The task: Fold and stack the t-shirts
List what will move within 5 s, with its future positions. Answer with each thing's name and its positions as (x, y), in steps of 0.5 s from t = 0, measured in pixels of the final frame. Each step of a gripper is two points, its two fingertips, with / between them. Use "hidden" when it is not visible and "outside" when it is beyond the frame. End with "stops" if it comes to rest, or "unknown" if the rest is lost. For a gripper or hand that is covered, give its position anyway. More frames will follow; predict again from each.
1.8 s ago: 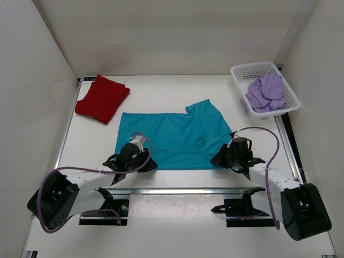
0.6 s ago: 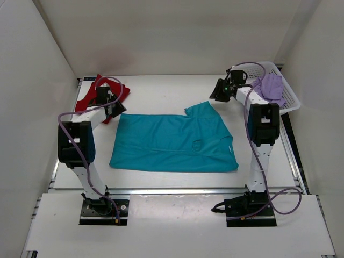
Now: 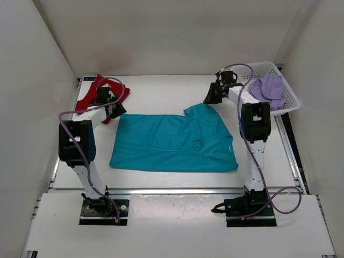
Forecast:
robot's right gripper: (204, 102)/(205, 103) (203, 121)/(206, 122) (208, 122)/(211, 123) (207, 129)/(210, 130) (206, 130)/(209, 131) (206, 128)/(207, 128) (207, 124)/(208, 125) stops

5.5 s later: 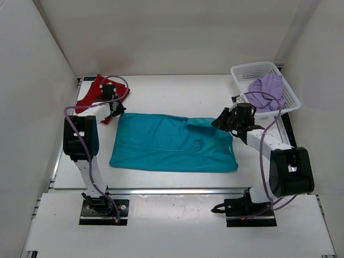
teal t-shirt: (173, 144) (173, 147) (173, 149) (174, 151) (175, 152) (175, 152) (175, 152) (174, 151) (170, 145) (170, 134) (170, 124)
robot's left gripper: (123, 112)/(123, 112) (118, 116)/(118, 116) (115, 125)/(115, 125) (109, 130)/(112, 127) (139, 124)/(143, 122) (156, 137)/(159, 136) (152, 135)/(155, 134) (156, 132)/(159, 131) (136, 139)/(138, 137) (135, 137)/(139, 135) (146, 145)/(149, 144)
robot's right gripper: (212, 123)/(213, 123) (221, 135)/(221, 135) (220, 148)/(221, 148) (218, 158)/(219, 158) (217, 152)/(218, 152) (210, 156)/(211, 156) (208, 165)/(209, 165) (214, 153)/(215, 153) (205, 130)/(206, 131) (191, 90)/(193, 90) (182, 136)/(186, 136)

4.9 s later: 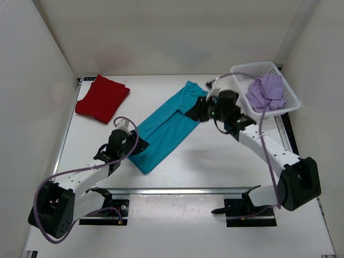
teal t-shirt: (170, 124) (170, 124) (184, 126) (188, 130) (191, 134) (192, 137) (190, 139) (194, 127) (194, 122) (193, 119) (191, 123)
robot's left gripper: (145, 145)/(148, 144) (146, 145)/(149, 144) (148, 148)/(152, 147) (152, 162)/(160, 163) (155, 170)/(161, 171) (158, 173)/(162, 174) (158, 182)/(158, 182) (171, 134)/(171, 134) (174, 118)/(174, 118) (165, 114)/(168, 113) (173, 133)/(175, 132)
robot's right gripper: (185, 114)/(188, 114) (175, 145)/(180, 146) (199, 138)/(201, 139) (206, 156)/(211, 158) (205, 174)/(211, 176) (200, 188)/(203, 189) (199, 190)/(200, 190) (211, 143)/(212, 143) (215, 130)/(215, 130) (211, 121)/(215, 124) (203, 127)/(203, 127)

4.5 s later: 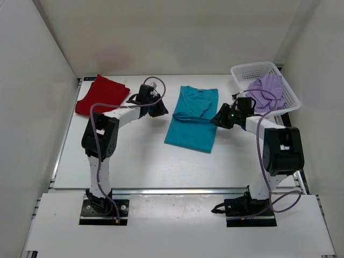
teal t-shirt: (193, 119) (191, 123) (188, 126) (185, 129) (185, 130) (185, 130) (185, 130) (185, 130) (185, 130) (185, 130) (184, 133)
robot's left gripper: (165, 114)/(168, 113) (173, 133)/(175, 132) (167, 148)/(169, 148) (172, 123)/(174, 123) (165, 121)/(166, 121) (172, 121)/(173, 120) (167, 127)/(167, 126) (157, 128)/(160, 127) (156, 158)/(164, 158) (161, 158)/(165, 158) (163, 161)/(163, 161)
robot's right gripper: (211, 121)/(215, 123) (203, 127)/(203, 127) (185, 131)/(186, 131) (202, 143)/(202, 143) (204, 153)/(205, 154) (205, 154)/(205, 154) (205, 154)/(205, 154) (203, 153)/(206, 154) (206, 155)/(212, 157) (207, 159)/(210, 160) (208, 161)/(209, 161)

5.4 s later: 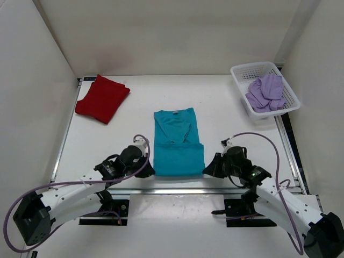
teal t-shirt: (177, 144) (177, 135) (177, 125) (176, 117) (176, 128) (177, 128) (175, 129) (175, 129) (175, 129) (186, 122) (157, 110)
robot's left gripper: (154, 171)/(154, 171) (152, 115)/(152, 115) (137, 105)/(141, 103) (169, 114)/(171, 113) (157, 139)/(159, 137) (155, 125)/(158, 123) (149, 122)/(151, 121) (141, 121)/(152, 115) (151, 129)/(161, 125) (173, 111)/(173, 111) (106, 79)/(109, 75)
robot's right gripper: (204, 171)/(204, 172) (201, 110)/(202, 110) (191, 93)/(197, 95) (190, 121)/(190, 121) (195, 138)/(195, 138) (191, 114)/(192, 115) (187, 116)/(188, 116) (186, 108)/(190, 110) (192, 128)/(197, 129) (200, 140)/(204, 141) (198, 149)/(203, 151)

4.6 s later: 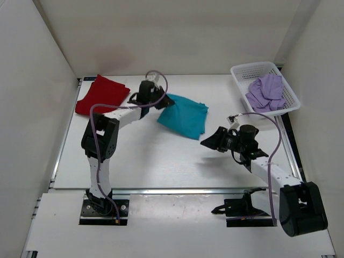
teal t-shirt: (184, 116) (152, 109) (120, 102) (99, 97) stops
lavender t-shirt: (266, 94) (266, 94) (266, 94) (266, 94) (266, 94) (266, 94) (265, 92) (245, 102) (186, 140) (169, 152) (166, 156)
robot's left gripper: (173, 102)/(173, 102) (93, 91)/(100, 80) (97, 109)/(104, 97) (176, 121)/(189, 123) (187, 163)/(197, 169) (184, 162)/(194, 168) (182, 160)/(192, 166) (168, 143)/(178, 144) (138, 133)/(146, 128) (142, 136)/(147, 135) (156, 143)/(163, 143)
robot's right gripper: (201, 142)/(205, 143) (197, 150)/(201, 151) (191, 146)/(196, 147) (205, 104)/(221, 106) (262, 81)/(263, 81) (270, 86)/(277, 90) (265, 91)/(265, 91) (255, 30)/(256, 30) (229, 52)/(230, 51) (186, 87)/(187, 87) (191, 126)/(192, 126)

